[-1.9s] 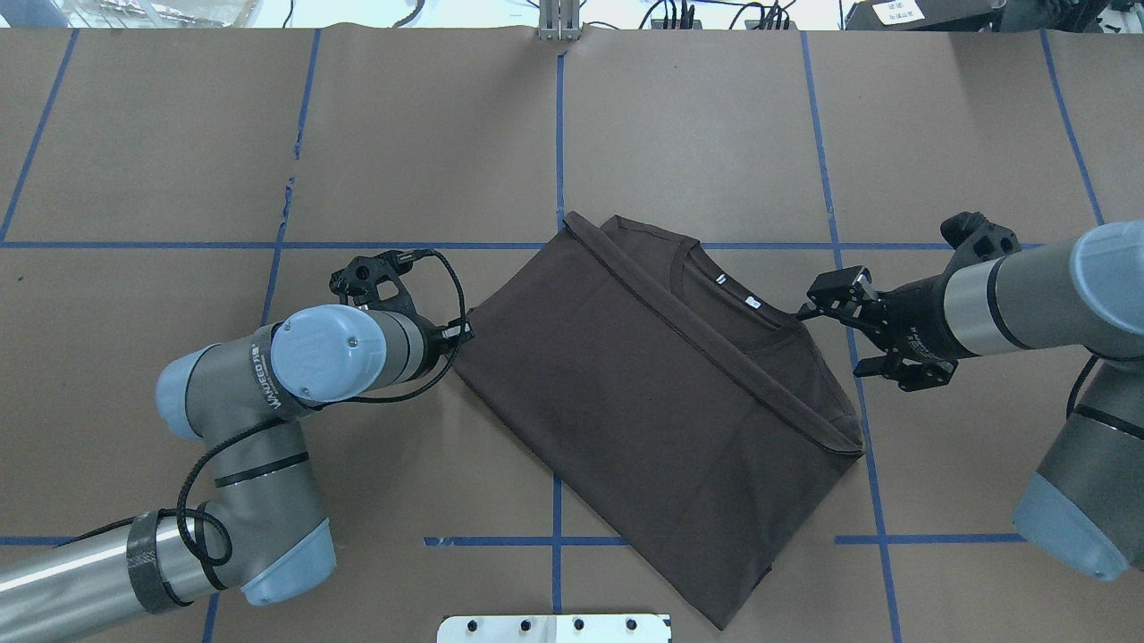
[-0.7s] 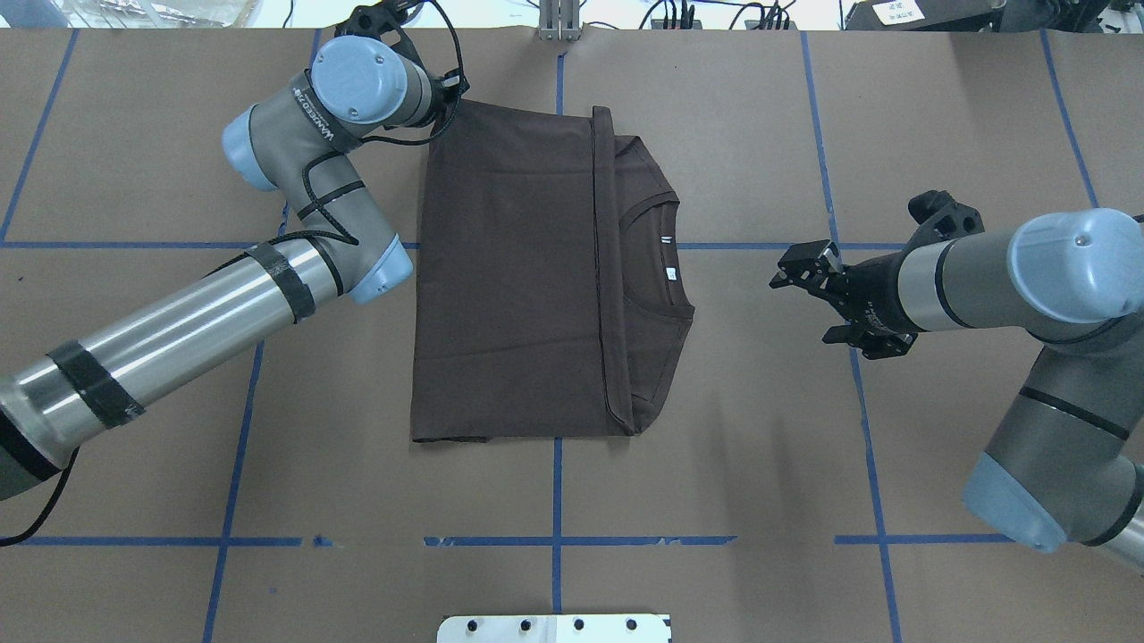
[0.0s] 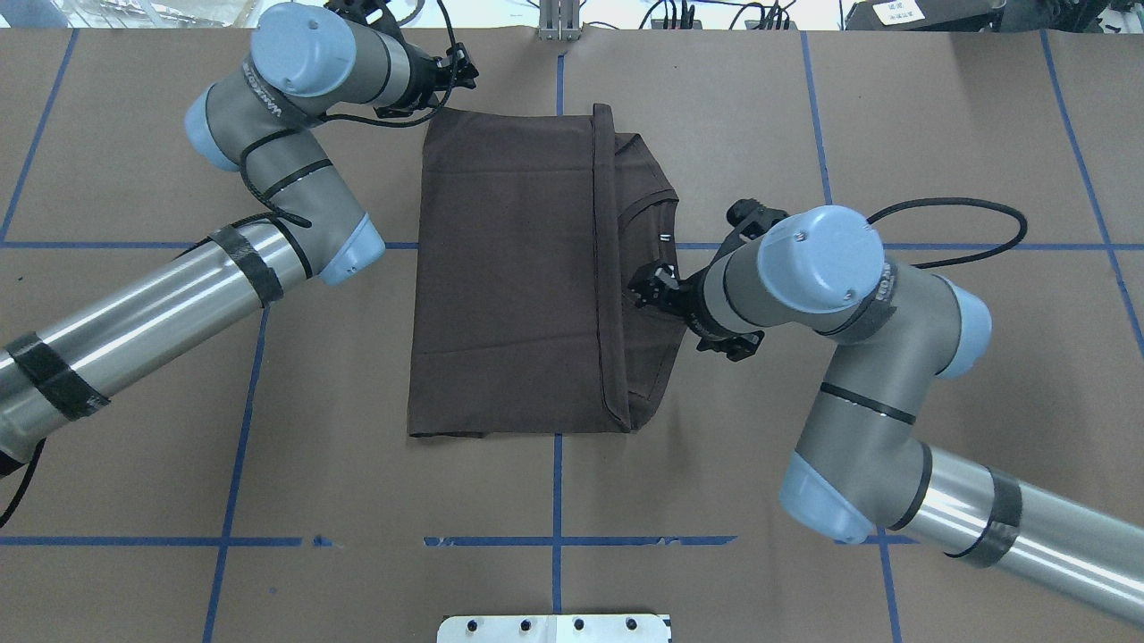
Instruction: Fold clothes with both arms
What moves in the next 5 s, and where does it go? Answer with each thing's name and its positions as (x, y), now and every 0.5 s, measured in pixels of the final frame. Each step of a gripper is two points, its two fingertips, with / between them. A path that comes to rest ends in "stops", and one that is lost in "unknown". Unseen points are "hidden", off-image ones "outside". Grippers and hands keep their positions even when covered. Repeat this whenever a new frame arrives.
robot's left gripper: (437, 98)/(469, 80) (374, 74)/(405, 55) (352, 81)/(383, 63) (350, 83)/(381, 65) (350, 83)/(381, 64) (356, 82)/(386, 64) (359, 82)/(390, 63) (324, 107)/(355, 87) (314, 118)/(345, 96) stops
robot's right gripper: (644, 303)/(701, 342) (585, 366)/(652, 381) (570, 389)/(638, 388) (585, 401)/(651, 394) (617, 403)/(682, 393) (707, 403)/(773, 385) (691, 379)/(758, 363) (630, 369)/(694, 384) (618, 359)/(669, 396) (624, 378)/(661, 407) (628, 381)/(663, 408)

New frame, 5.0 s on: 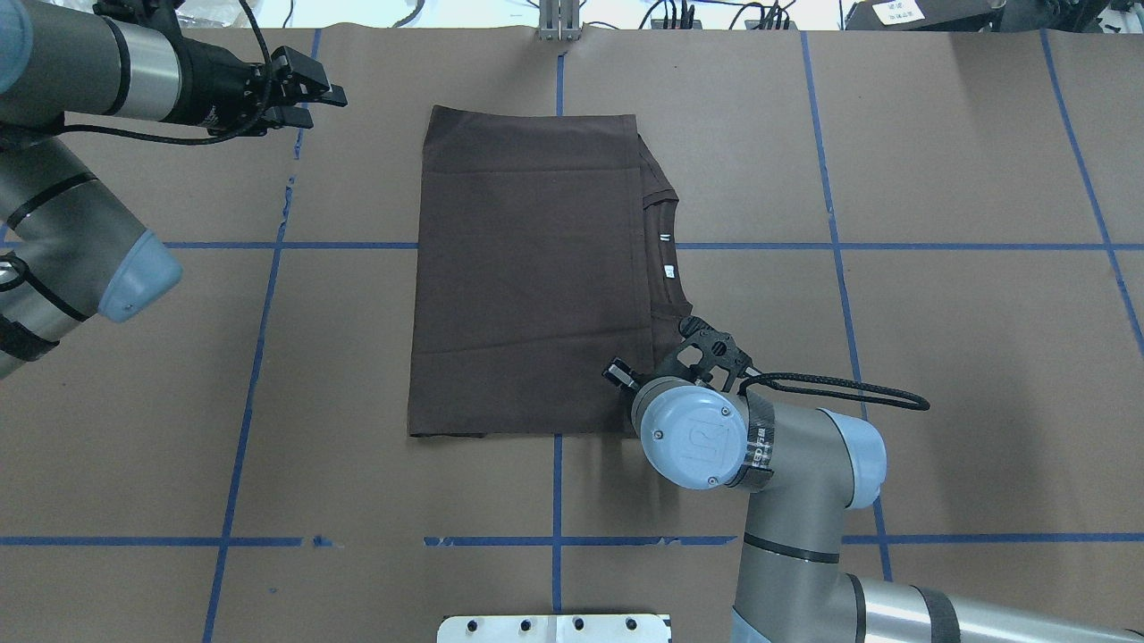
dark brown T-shirt: (542, 275) (542, 275) (543, 278) (544, 282) (545, 285) (545, 286) (545, 286) (545, 286) (546, 289) (550, 302) (555, 314)
robot's left gripper: (312, 118)/(344, 98) (311, 116)/(343, 95) (311, 115)/(342, 94) (310, 115)/(341, 94) (327, 160)/(358, 136) (379, 330)/(411, 308) (399, 413)/(432, 390) (404, 431)/(429, 414) (425, 423)/(426, 423) (440, 429)/(440, 429) (459, 384)/(460, 383)
robot's right gripper: (628, 381)/(663, 408) (635, 387)/(656, 404) (636, 390)/(653, 402) (639, 392)/(641, 394) (638, 392)/(640, 394) (636, 392)/(639, 394) (636, 393)/(639, 395) (636, 393)/(638, 395) (637, 395)/(639, 397) (634, 405)/(637, 407) (662, 391)/(665, 393)

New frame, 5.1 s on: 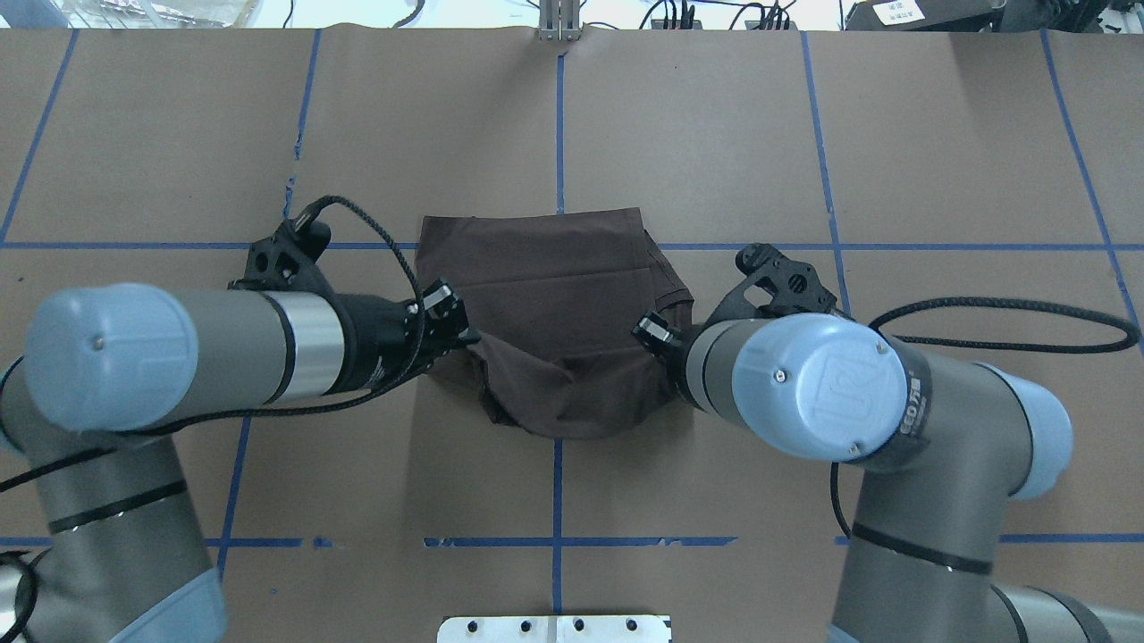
dark brown T-shirt: (556, 318) (556, 306) (556, 293) (561, 261) stops
robot's left gripper: (471, 338)/(471, 337) (465, 229)/(465, 228) (443, 218)/(444, 217) (410, 154)/(428, 142) (379, 123)/(411, 102) (398, 129)/(425, 112) (472, 231)/(473, 230) (484, 287)/(485, 287) (488, 310)/(488, 309) (477, 285)/(478, 284) (454, 188)/(455, 188)
robot's right gripper: (665, 361)/(668, 364) (631, 286)/(633, 289) (621, 238)/(624, 240) (612, 148)/(618, 153) (621, 71)/(663, 102) (600, 125)/(635, 150) (639, 120)/(668, 140) (653, 120)/(691, 146) (654, 119)/(701, 151) (657, 131)/(704, 162) (654, 141)/(701, 172)

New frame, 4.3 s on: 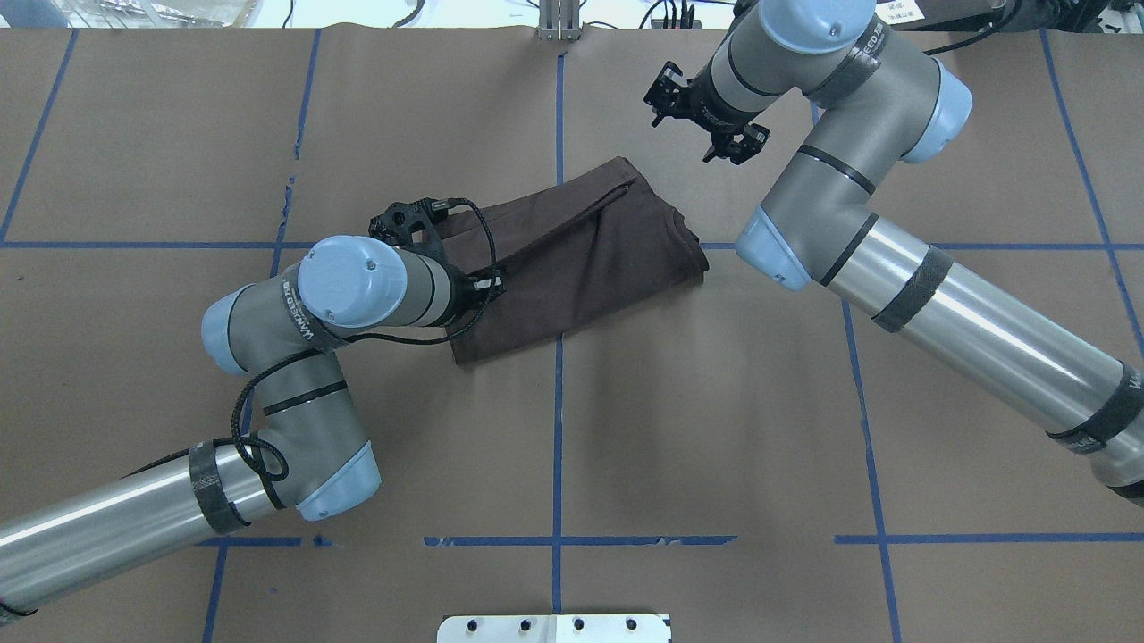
robot's left gripper: (482, 301)/(482, 301) (474, 240)/(475, 240) (397, 120)/(398, 120) (425, 128)/(426, 127) (459, 165)/(467, 162) (475, 177)/(499, 169) (463, 184)/(486, 177) (471, 210)/(492, 206) (471, 207)/(471, 206) (473, 197)/(475, 197) (450, 195)/(482, 190)
robot's right gripper: (657, 124)/(704, 156) (656, 139)/(703, 170) (651, 140)/(698, 171) (650, 141)/(697, 171) (658, 143)/(705, 174) (670, 152)/(717, 181) (680, 159)/(727, 188) (686, 163)/(733, 192) stops

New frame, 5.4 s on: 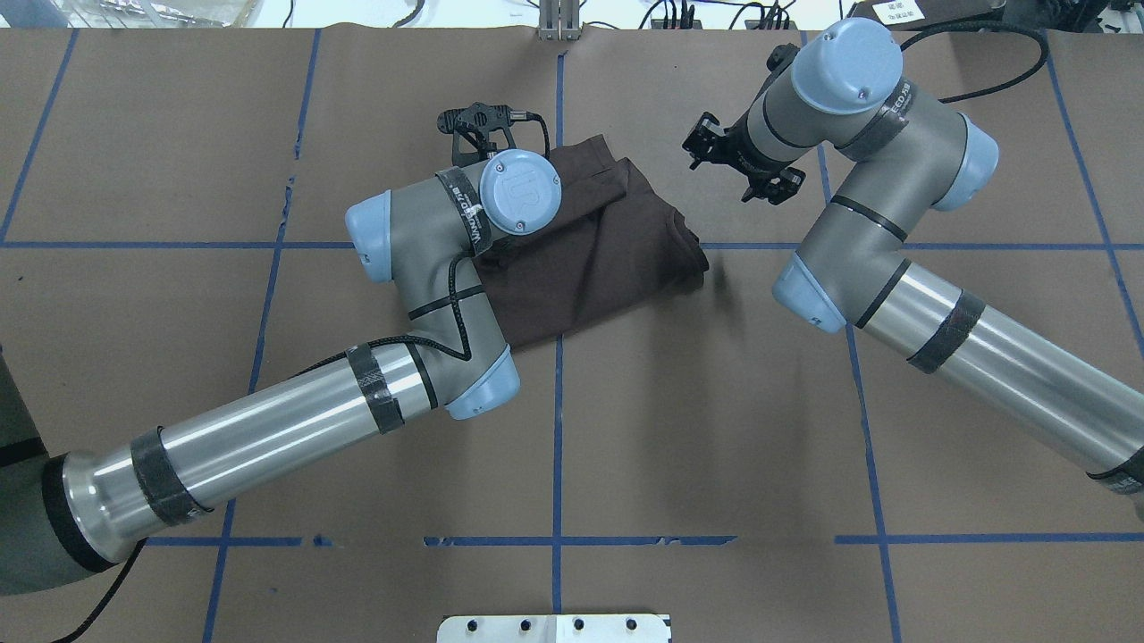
dark brown T-shirt: (558, 248) (558, 248) (558, 248) (553, 244) (528, 226) (511, 221) stops
robot's left gripper: (452, 199)/(479, 195) (458, 207)/(481, 204) (470, 201)/(470, 201) (453, 179)/(453, 179) (397, 156)/(398, 156) (380, 157)/(381, 158) (369, 141)/(377, 143) (405, 143)/(405, 143) (444, 138)/(445, 138) (456, 177)/(456, 177) (452, 233)/(453, 233)
robot's right gripper: (696, 167)/(743, 196) (701, 171)/(748, 200) (702, 173)/(750, 202) (701, 173)/(749, 203) (698, 171)/(746, 201) (694, 164)/(742, 194) (693, 161)/(742, 192) (702, 159)/(751, 190) (715, 164)/(764, 196) stops

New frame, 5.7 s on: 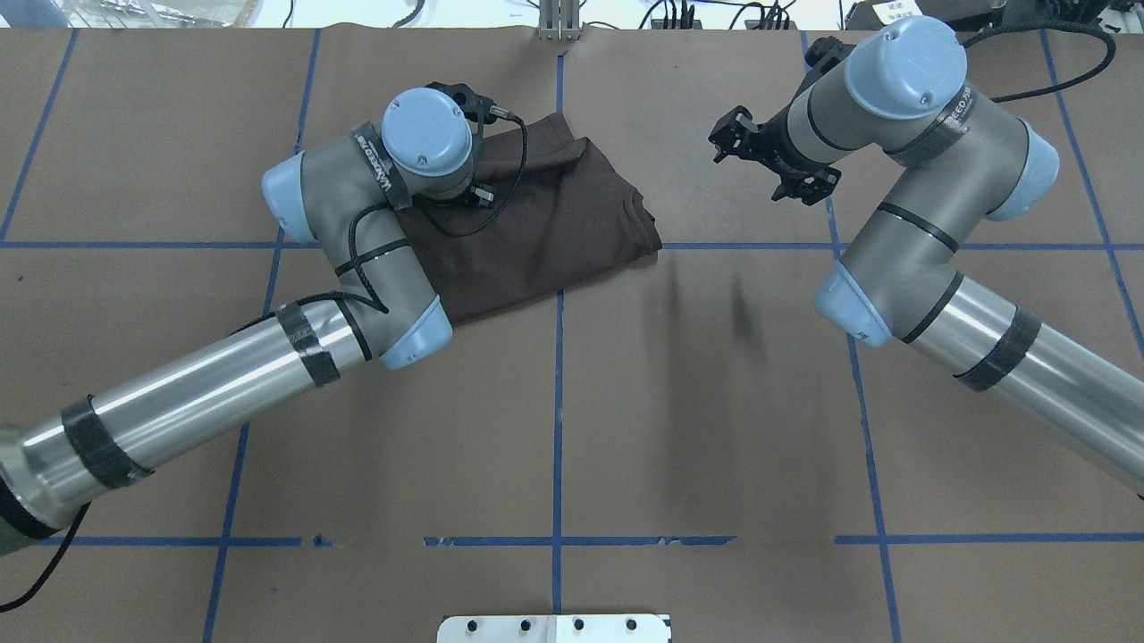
robot's left gripper: (451, 199)/(452, 199) (392, 91)/(393, 91) (371, 45)/(372, 45) (272, 35)/(279, 36) outside outside outside outside outside outside outside
robot's right gripper: (720, 160)/(773, 194) (722, 161)/(776, 196) (723, 161)/(777, 197) (804, 124)/(865, 153) (1018, 80)/(1093, 86) outside outside outside outside outside outside

